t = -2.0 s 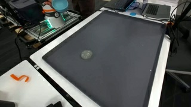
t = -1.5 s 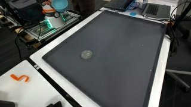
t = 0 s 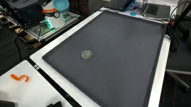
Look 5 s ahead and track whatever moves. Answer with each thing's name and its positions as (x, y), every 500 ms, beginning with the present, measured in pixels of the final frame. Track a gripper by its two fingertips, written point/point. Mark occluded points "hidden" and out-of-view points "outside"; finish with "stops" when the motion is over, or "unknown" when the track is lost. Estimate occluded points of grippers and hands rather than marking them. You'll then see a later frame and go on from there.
blue measuring scoop: (60, 4) (60, 4) (61, 4) (82, 3) (100, 9) (107, 18) (113, 27) (117, 33) (116, 35) (115, 36) (115, 37)
gripper: (42, 1)/outside (42, 1)/outside (43, 1)/outside outside (80, 4)/(86, 3) (90, 15)/(96, 14) (96, 24)/(101, 23) (97, 28)/(102, 27) (96, 29)/(101, 28) (95, 30)/(100, 29) (94, 30)/(100, 29)

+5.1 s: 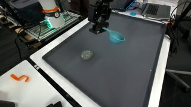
blue measuring scoop: (115, 37) (115, 34) (114, 29) (109, 26) (101, 27) (92, 30) (83, 35) (80, 38) (79, 40) (79, 41) (80, 42)
gripper: (94, 30)/(100, 29) (93, 28)/(99, 26) (91, 25)/(97, 21) (85, 25)/(92, 19) (78, 27)/(85, 20) (72, 32)/(79, 23) (66, 36)/(73, 27) (66, 38)/(71, 30) (65, 40)/(71, 31) (66, 40)/(71, 32) (67, 41)/(72, 33)

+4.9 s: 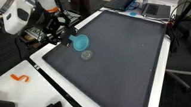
blue measuring scoop: (80, 42) (81, 42) (82, 41) (82, 40) (83, 33) (85, 22) (85, 12) (86, 1) (87, 0) (86, 1) (85, 16)
gripper: (67, 41)/(72, 33) (68, 41)/(73, 33) (69, 40)/(73, 32) (69, 40)/(74, 32) (67, 35)/(72, 27) (65, 26)/(72, 18) (60, 14)/(68, 9) outside outside outside (62, 20)/(65, 15)

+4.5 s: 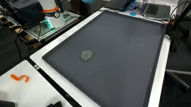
blue measuring scoop: (87, 0) (85, 15) (83, 30) (82, 44) (83, 48) (84, 51) (83, 52) stops
gripper: outside (61, 18)/(65, 14) (65, 38)/(67, 32) (65, 48)/(65, 42) (67, 54)/(67, 48) (68, 57)/(68, 50) (67, 58)/(67, 52) stops

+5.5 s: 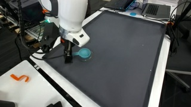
blue measuring scoop: (83, 53) (83, 53) (84, 53) (84, 53) (84, 52) (84, 50) (86, 43) (94, 37) (102, 30) (106, 28) (108, 30)
gripper: (67, 60)/(67, 53) (67, 60)/(67, 54) (68, 60)/(67, 54) (68, 60)/(67, 53) (67, 59)/(67, 52) (67, 57)/(67, 50) (67, 50)/(68, 43) (72, 41)/(74, 35) (82, 33)/(84, 28) (87, 29)/(89, 26) (90, 29)/(91, 27)

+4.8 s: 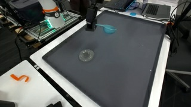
blue measuring scoop: (108, 29) (108, 32) (109, 34) (110, 34) (113, 34) (118, 34) (121, 37) (120, 43) (116, 49) (110, 54) (101, 55)
gripper: (89, 29)/(91, 26) (91, 31)/(92, 29) (92, 32)/(93, 31) (93, 33)/(94, 32) (96, 32)/(97, 31) (101, 33)/(101, 31) (102, 36)/(104, 33) (99, 43)/(102, 38) (93, 49)/(98, 41) (86, 52)/(92, 43) (79, 53)/(84, 44)

